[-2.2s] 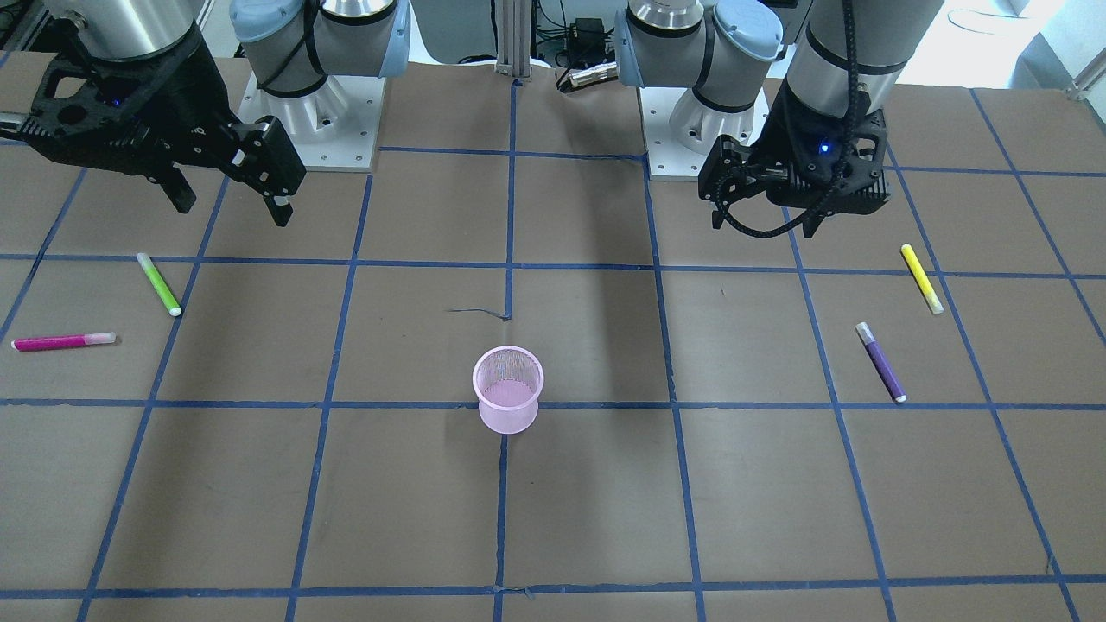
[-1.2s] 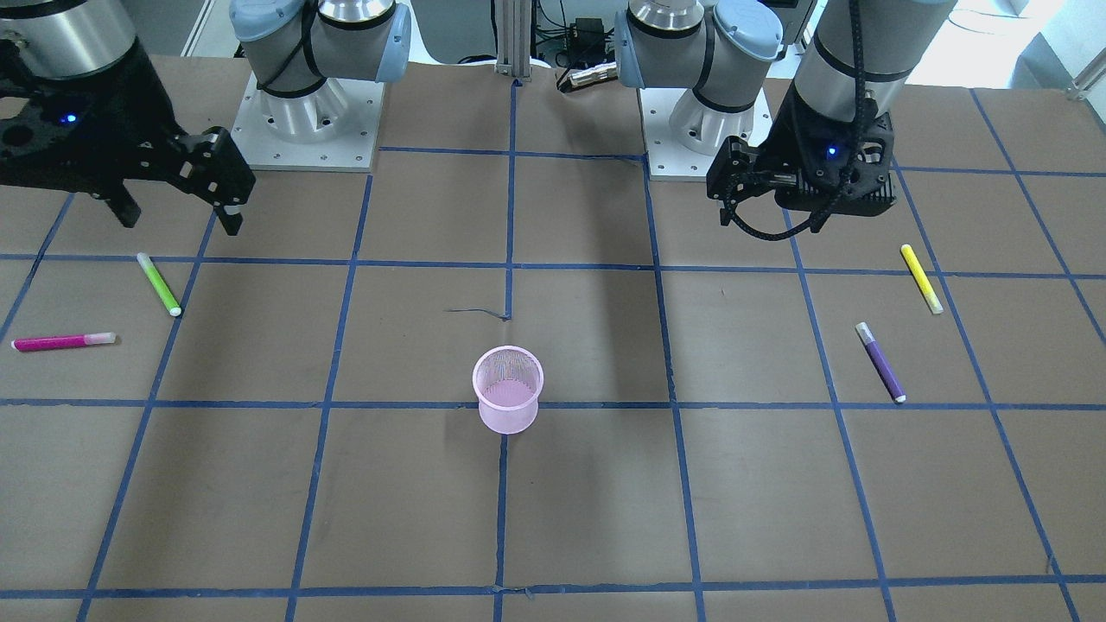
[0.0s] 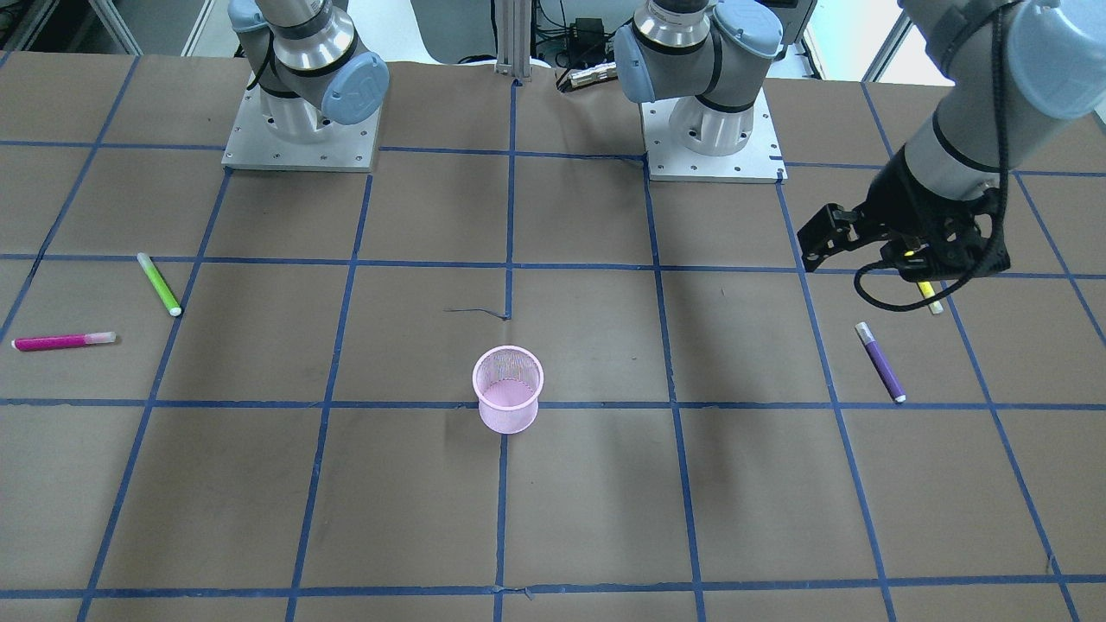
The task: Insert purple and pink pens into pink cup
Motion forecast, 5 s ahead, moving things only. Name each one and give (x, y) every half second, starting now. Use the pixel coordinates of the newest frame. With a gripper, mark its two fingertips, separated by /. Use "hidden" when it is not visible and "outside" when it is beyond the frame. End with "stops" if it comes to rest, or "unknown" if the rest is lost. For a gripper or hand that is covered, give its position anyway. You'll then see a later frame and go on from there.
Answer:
pink pen: (64, 342) (64, 342) (64, 342) (64, 342) (64, 342) (64, 342) (65, 341) (62, 339) (78, 338) (147, 342) (216, 345)
purple pen: (881, 363) (881, 363) (881, 363) (881, 363) (881, 363) (881, 362) (880, 360) (888, 358) (904, 355) (909, 351) (914, 348)
robot's left gripper: (895, 269)/(826, 277) (942, 320)/(880, 332) (959, 361)/(902, 371) (950, 387)/(896, 397) (933, 391)/(883, 400) (913, 392)/(876, 398) (897, 395)/(886, 397) (909, 392)/(899, 394) (958, 392)/(946, 393) (958, 390)/(945, 391) (945, 389)/(932, 390)
robot's right gripper: outside (12, 318)/outside (33, 308)/(11, 362) (36, 320)/(24, 367) (28, 329)/(18, 369) (31, 328)/(24, 364) (34, 338)/(32, 354) (29, 339)/(27, 348) (0, 332)/outside (30, 335)/(26, 347) (155, 333)/(151, 346)

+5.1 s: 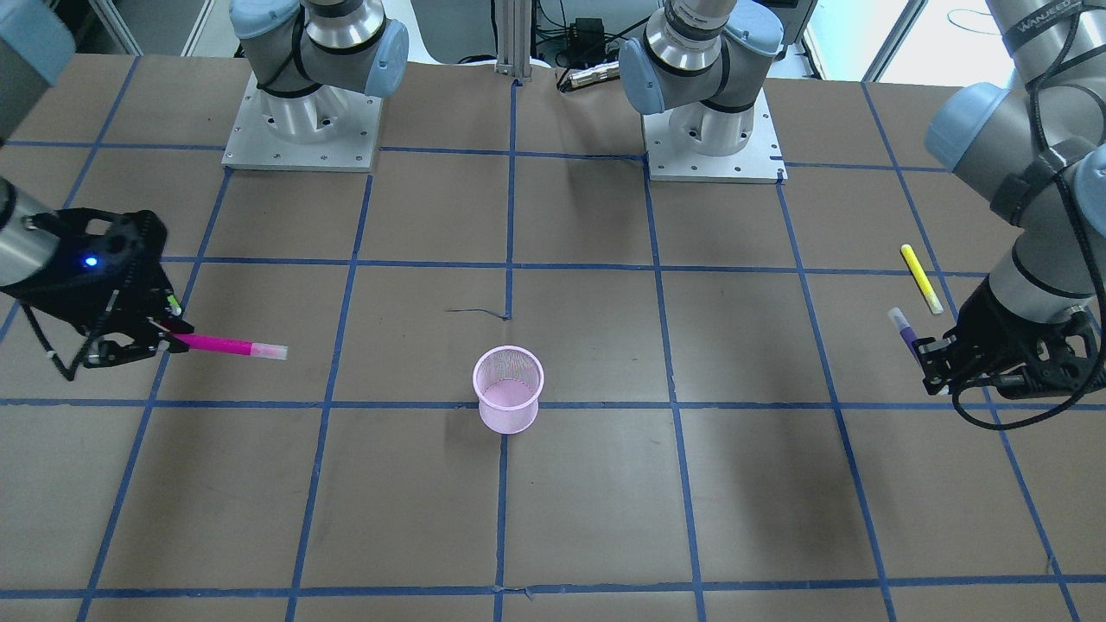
pink pen: (226, 346) (323, 339) (420, 333) (455, 335) (474, 342) (484, 361) (495, 379) (505, 396) stops
purple pen: (914, 347) (906, 349) (897, 350) (890, 353) (883, 357) (870, 363) (858, 370) (831, 378) (723, 399) (621, 410) (542, 390)
robot's left gripper: (941, 389)/(928, 390) (926, 390)/(913, 390) (919, 391)/(905, 392) (910, 396)/(896, 396) (907, 397)/(894, 398) (909, 401)/(896, 401) (905, 403)/(891, 403) (861, 420)/(847, 421) (768, 445)/(753, 448) (645, 441)/(632, 445) (559, 416)/(545, 419)
robot's right gripper: (178, 333)/(174, 346) (328, 329)/(324, 342) (395, 309)/(391, 321) (428, 309)/(425, 320) (456, 323)/(454, 334) (470, 335)/(468, 347) (460, 313)/(453, 356) (369, 287)/(330, 353) (290, 242)/(216, 293) (290, 220)/(200, 233) (314, 225)/(228, 221)

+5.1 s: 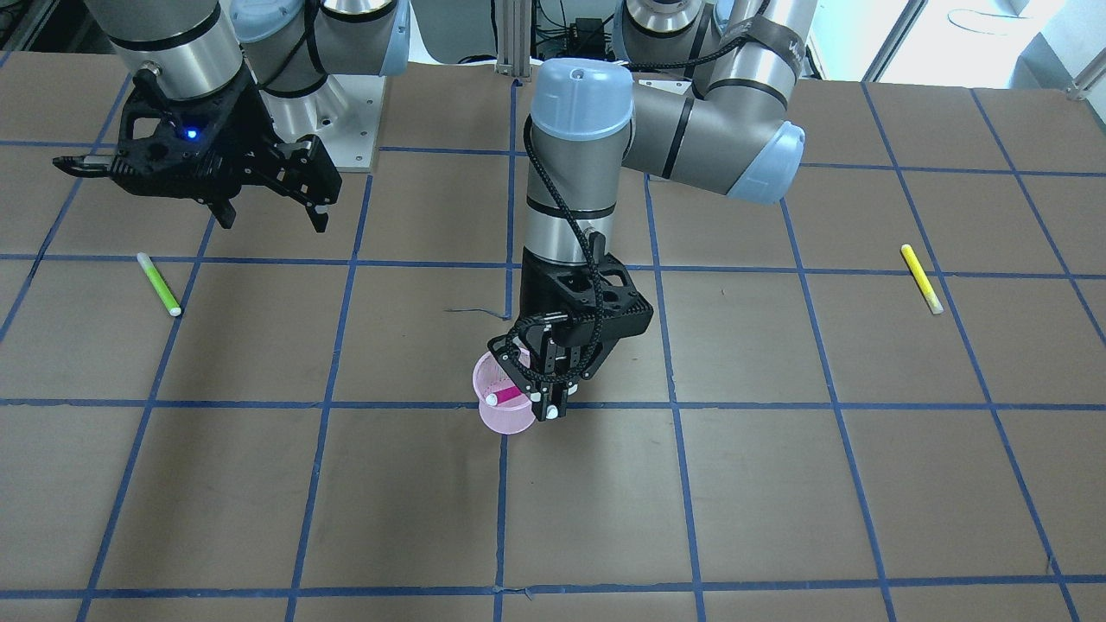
purple pen: (531, 387) (529, 389) (527, 390) (525, 390) (518, 393) (510, 395) stops
robot's left gripper: (556, 414)/(542, 417) (553, 420)/(540, 423) (551, 419)/(538, 422) (543, 415)/(531, 418) (534, 417)/(521, 420) (551, 407)/(496, 418) (575, 405)/(502, 418) (673, 405)/(599, 414) (775, 323)/(697, 323) (808, 257)/(729, 253) (809, 246)/(731, 243)

